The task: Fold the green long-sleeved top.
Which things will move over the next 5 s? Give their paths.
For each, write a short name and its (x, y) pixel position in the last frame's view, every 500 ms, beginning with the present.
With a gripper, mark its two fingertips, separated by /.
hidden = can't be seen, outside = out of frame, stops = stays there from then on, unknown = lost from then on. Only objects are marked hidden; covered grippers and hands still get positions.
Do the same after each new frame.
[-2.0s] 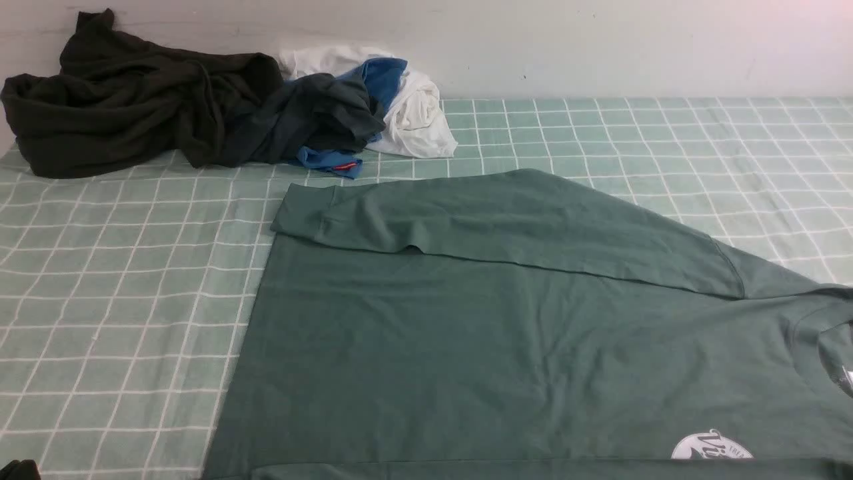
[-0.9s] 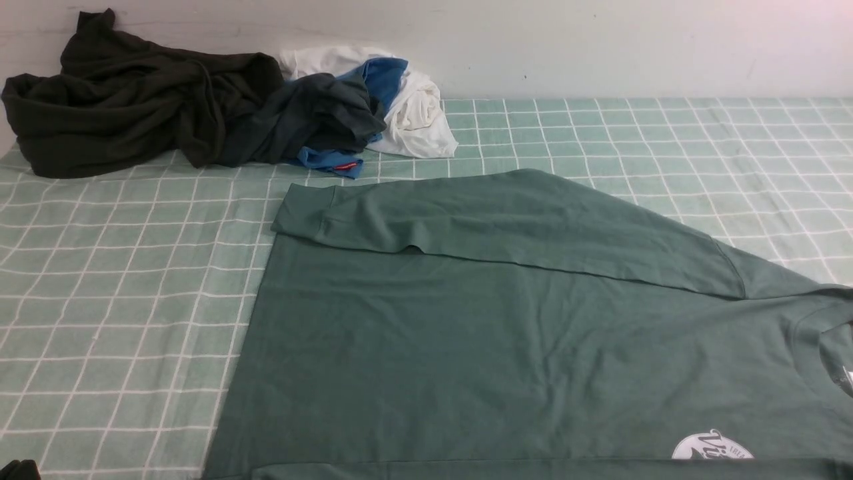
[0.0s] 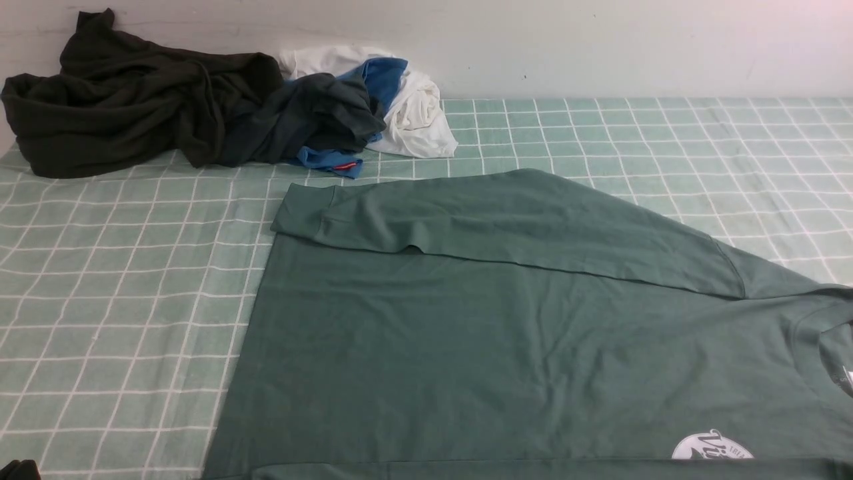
robot's left gripper: (27, 476)/(27, 476) (82, 475)/(82, 475) (108, 448)/(108, 448) (120, 403)/(120, 403) outside (232, 476)/outside (248, 479)/outside (251, 477)/(253, 479) (295, 289)/(298, 292) (303, 279)/(306, 281) (281, 223)/(317, 243)
robot's right gripper: outside outside outside outside (776, 467)/(776, 467) outside outside (773, 478)/(773, 478) (767, 456)/(767, 456) (789, 441)/(789, 441) (791, 432)/(791, 432)

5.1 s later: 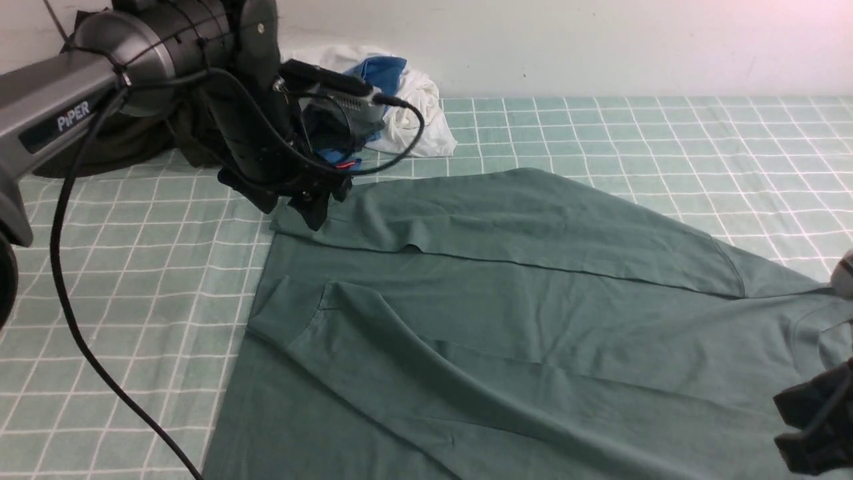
green long-sleeved top: (525, 347) (525, 347) (525, 347) (525, 347) (525, 347) (525, 347) (525, 356) (522, 364) stops
robot's left gripper: (277, 209)/(317, 225) (264, 218)/(302, 223) (274, 226)/(304, 228) (285, 216)/(297, 217) (284, 216)/(297, 217) (287, 204)/(289, 205) (258, 281)/(261, 281) (220, 457)/(226, 458) outside outside outside
robot's right gripper: (789, 413)/(789, 413) (758, 330)/(758, 330) (736, 349)/(736, 349) (737, 349)/(737, 349) (733, 343)/(733, 343) (732, 336)/(732, 336) (755, 334)/(755, 334) (756, 328)/(756, 328) (747, 430)/(747, 430) (781, 425)/(781, 425) (782, 426)/(782, 426)

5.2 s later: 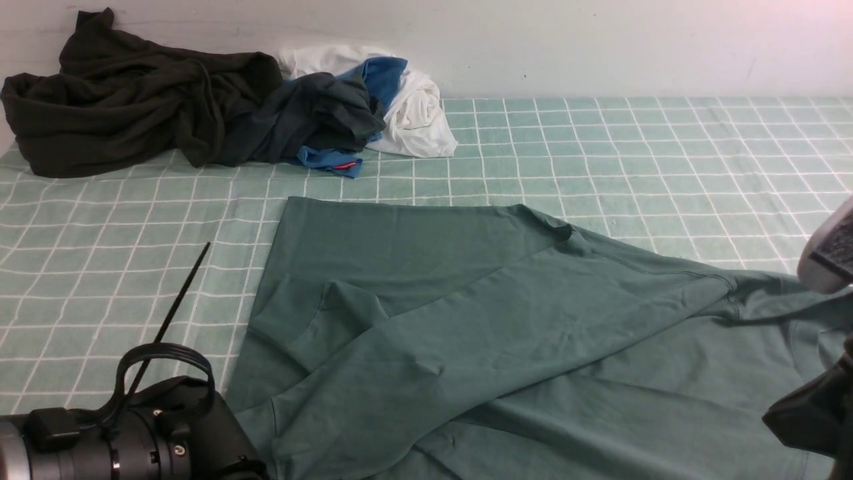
green long-sleeved top: (522, 364) (521, 365) (520, 366) (520, 367) (520, 367) (501, 337) (512, 283) stops
robot's left gripper: outside outside outside outside outside (203, 370)/(204, 372) (247, 180)/(249, 182) (268, 202)/(273, 206) (253, 190)/(282, 205) (305, 215)/(306, 215) (309, 228)/(309, 228)
robot's right gripper: (782, 426)/(782, 426) (772, 435)/(774, 432) outside outside outside (722, 356)/(722, 353) (675, 206)/(676, 203) (640, 222)/(644, 217) (596, 224)/(618, 214) (558, 230)/(575, 223) (650, 169)/(671, 163)

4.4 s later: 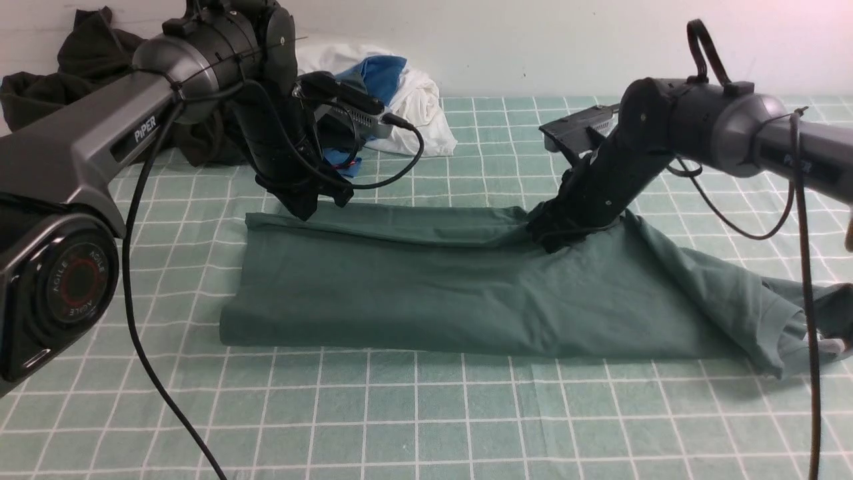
green long-sleeved top: (514, 287) (515, 285) (516, 284) (517, 283) (520, 287) (520, 287) (522, 286) (522, 284) (492, 279) (453, 273) (444, 285)
robot's left gripper: (304, 213)/(306, 214) (306, 220)/(306, 220) (283, 321)/(283, 321) (285, 327)/(285, 327) (287, 324)/(287, 324) (287, 323)/(287, 323) (287, 323)/(287, 323) (287, 316)/(287, 316) (244, 163)/(244, 163) (99, 73)/(99, 73) outside
robot's right gripper: (546, 249)/(562, 242) (636, 170)/(656, 166) (665, 308)/(686, 302) (805, 307)/(830, 300) outside (832, 340)/outside (823, 314)/outside (839, 310)/outside outside (408, 165)/(413, 164) (321, 251)/(333, 248)

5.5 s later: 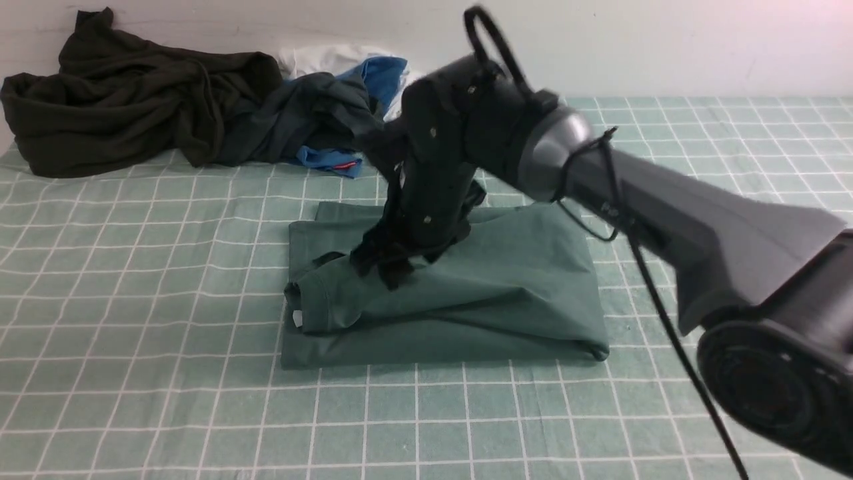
robot's right gripper: (383, 285)/(417, 265) (359, 203)/(397, 177) (497, 203)/(528, 179) (767, 278)/(767, 278) (801, 311)/(801, 311) (764, 296)/(764, 296) outside outside stops

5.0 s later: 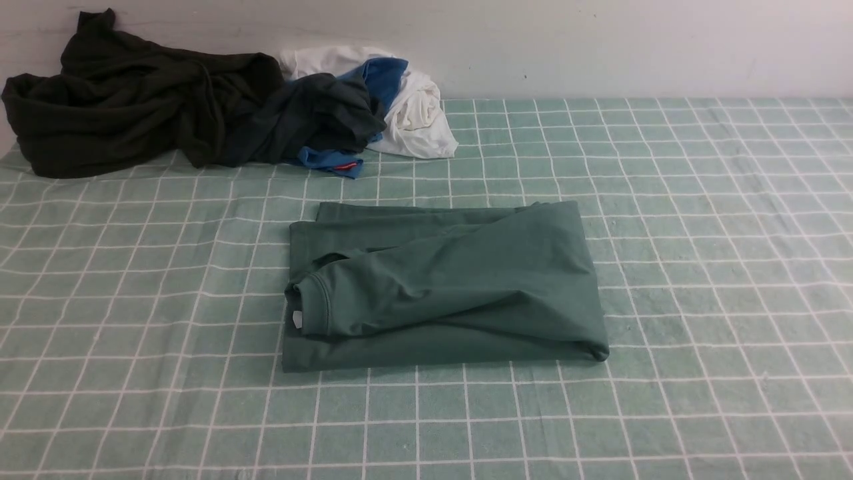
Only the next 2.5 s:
robot's left gripper: outside outside (6, 465)/(6, 465) (10, 473)/(10, 473) stops

